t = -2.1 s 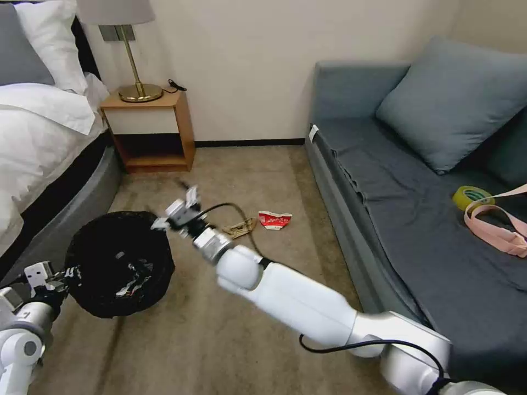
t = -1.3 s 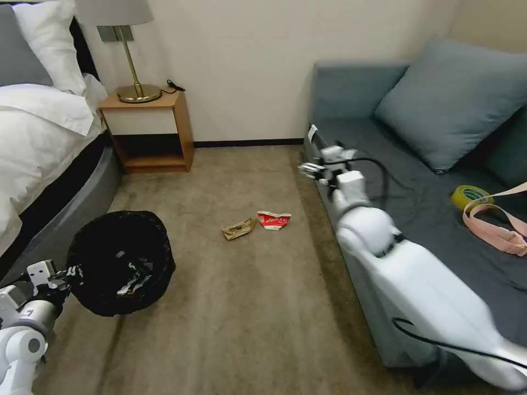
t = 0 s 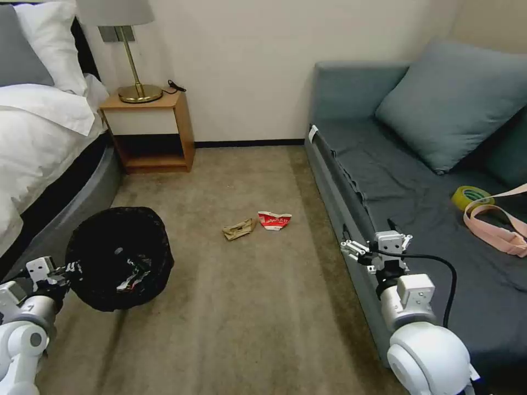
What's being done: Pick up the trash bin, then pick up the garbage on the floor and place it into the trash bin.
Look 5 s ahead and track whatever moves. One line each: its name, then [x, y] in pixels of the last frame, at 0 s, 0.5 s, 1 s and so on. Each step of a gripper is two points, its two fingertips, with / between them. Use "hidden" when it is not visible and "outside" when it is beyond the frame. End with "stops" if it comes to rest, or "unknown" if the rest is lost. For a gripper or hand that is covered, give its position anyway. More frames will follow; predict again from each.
trash bin with black liner: [119, 258] [113, 259] [108, 261] [102, 260] [99, 259] [98, 258] [98, 258] [97, 257] [98, 258] [107, 259] [111, 258]
red and white paper wrapper: [274, 221] [274, 221] [274, 221] [274, 223] [275, 234] [276, 253] [278, 273] [279, 292] [282, 311] stops
crumpled brown paper bag: [239, 230] [239, 230] [239, 230] [239, 232] [238, 243] [237, 263] [235, 284] [234, 304] [233, 324] stops
robot's left gripper: [80, 257]/[81, 257] [73, 259]/[74, 258] [67, 261]/[68, 260] [62, 261]/[62, 260] [58, 261]/[58, 260] [54, 259]/[55, 259] [54, 257]/[55, 256] [55, 257]/[56, 257] [54, 257]/[55, 257] [66, 260]/[67, 260] [71, 251]/[72, 251]
robot's right gripper: [390, 223]/[345, 228] [382, 227]/[338, 231] [379, 228]/[335, 232] [375, 230]/[332, 235] [371, 231]/[329, 236] [370, 231]/[328, 236] [370, 230]/[328, 237] [367, 231]/[326, 237] [364, 230]/[323, 239] [338, 212]/[306, 227] [284, 222]/[263, 243]

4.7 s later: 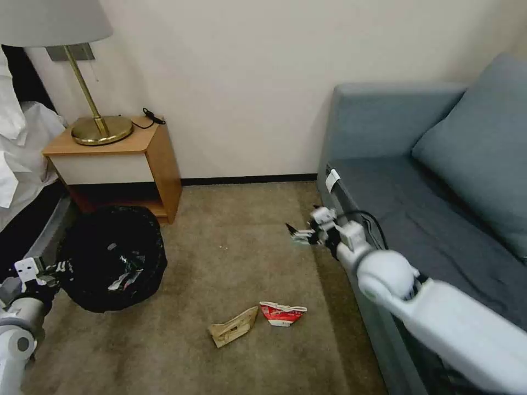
trash bin with black liner: [112, 258] [111, 258] [110, 259] [107, 262] [105, 265] [101, 266] [102, 266] [108, 266] [114, 265] [119, 266] [120, 266]
red and white paper wrapper: [282, 314] [282, 314] [282, 314] [282, 314] [282, 314] [281, 315] [285, 313] [238, 273] [155, 211] [92, 225] [78, 255]
robot's left gripper: [71, 254]/[72, 254] [69, 252]/[70, 252] [71, 256]/[72, 255] [69, 261]/[70, 260] [66, 265]/[66, 265] [61, 265]/[61, 265] [60, 263]/[61, 263] [70, 267]/[71, 266] [76, 263]/[77, 263] [85, 262]/[86, 262] [85, 263]/[86, 262]
robot's right gripper: [315, 208]/[287, 226] [280, 238]/[262, 257] [285, 280]/[271, 300] [290, 295]/[280, 317] [284, 297]/[274, 320] [281, 306]/[275, 321] [279, 312]/[278, 314] [281, 268]/[281, 268] [173, 204]/[173, 204] [72, 214]/[72, 215] [85, 255]/[85, 255]

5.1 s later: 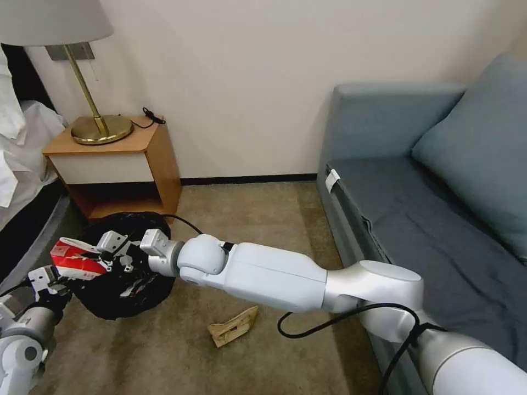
trash bin with black liner: [120, 266] [120, 266] [122, 266] [116, 267] [97, 267] [91, 270] [89, 270] [84, 272] [82, 272] [86, 272] [91, 271]
red and white paper wrapper: [81, 259] [98, 265] [121, 276] [133, 266] [123, 258] [116, 262] [115, 261] [110, 263] [109, 263] [112, 263] [115, 262]
robot's left gripper: [86, 262]/[87, 262] [86, 263]/[87, 262] [87, 263]/[88, 262] [83, 265]/[84, 264] [57, 266]/[58, 265] [49, 269]/[50, 269] [48, 269]/[48, 269] [40, 272]/[40, 272] [40, 273]/[41, 272] [40, 273]/[41, 273] [48, 272]/[49, 272]
robot's right gripper: [86, 256]/[86, 256] [107, 253]/[100, 266] [115, 235]/[99, 269] [135, 213]/[115, 248] [204, 204]/[190, 234] [217, 287]/[219, 320] [230, 299]/[231, 329] [231, 305]/[233, 334] [235, 307]/[236, 334] [238, 318]/[238, 328] [240, 317]/[240, 317]

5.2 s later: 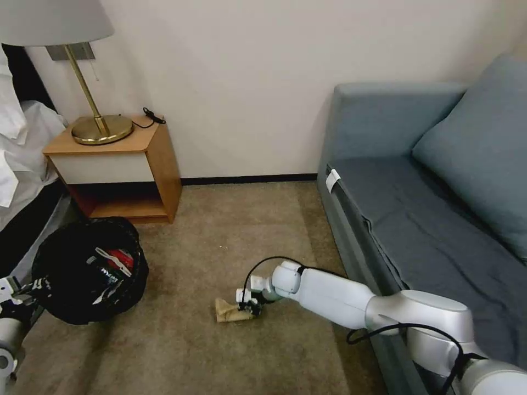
trash bin with black liner: [91, 271] [92, 271] [101, 270] [102, 271] [106, 273] [113, 273] [121, 274] [135, 280] [140, 283] [145, 283] [148, 284]
red and white paper wrapper: [115, 262] [118, 262] [126, 261] [125, 262] [127, 263] [132, 264] [141, 266] [157, 276] [159, 283] [163, 285] [161, 288]
crumpled brown paper bag: [236, 311] [219, 211] [132, 160] [73, 221] [74, 247] [98, 268] [124, 288] [135, 293] [141, 299] [148, 295] [155, 289]
robot's left gripper: [48, 271]/[49, 271] [50, 272]/[51, 272] [59, 271]/[60, 271] [65, 273]/[65, 273] [65, 275]/[66, 274] [75, 273]/[75, 273] [82, 274]/[83, 273] [100, 286]/[101, 286] [104, 294]/[105, 294] [109, 294]/[111, 292] [98, 299]/[115, 285]
robot's right gripper: [242, 310]/[242, 310] [225, 213]/[225, 214] [146, 172]/[146, 172] [74, 231]/[74, 231] [91, 261]/[91, 262] [94, 256]/[91, 260] [123, 240]/[109, 264] [158, 181]/[138, 217] [278, 131]/[246, 153] [353, 156]/[313, 160] [379, 183]/[338, 182]

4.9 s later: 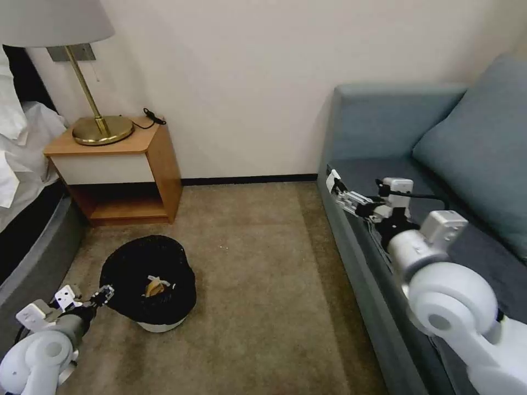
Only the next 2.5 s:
robot's left gripper: [101, 297]/[115, 285] [80, 273]/[115, 257] [130, 250]/[172, 245] [150, 266]/[192, 265] [146, 258]/[188, 254] [145, 261]/[186, 255]
robot's right gripper: [376, 180]/[335, 179] [405, 216]/[361, 213] [432, 252]/[382, 247] [436, 243]/[384, 240] [430, 241]/[378, 239] [430, 236]/[378, 235]

